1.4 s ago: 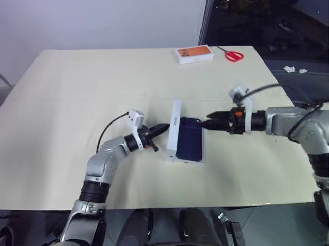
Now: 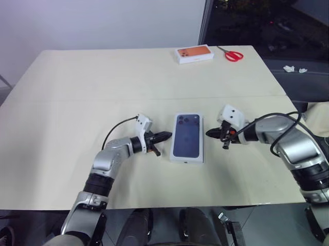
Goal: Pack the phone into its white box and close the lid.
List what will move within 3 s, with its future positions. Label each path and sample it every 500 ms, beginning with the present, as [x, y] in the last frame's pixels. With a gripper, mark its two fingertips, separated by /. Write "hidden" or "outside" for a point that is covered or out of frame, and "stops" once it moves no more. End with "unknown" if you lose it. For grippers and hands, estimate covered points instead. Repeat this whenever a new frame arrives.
left gripper: [172, 134]/[171, 133] [177, 132]/[176, 131] [182, 129]/[181, 128] [170, 124]/[169, 123] [174, 122]/[173, 121] [189, 130]/[188, 129] [172, 129]/[165, 122]
right gripper: [206, 134]/[206, 133] [206, 135]/[206, 134] [207, 137]/[207, 136] [195, 123]/[196, 122] [190, 133]/[191, 132] [197, 133]/[198, 132] [193, 132]/[199, 122]

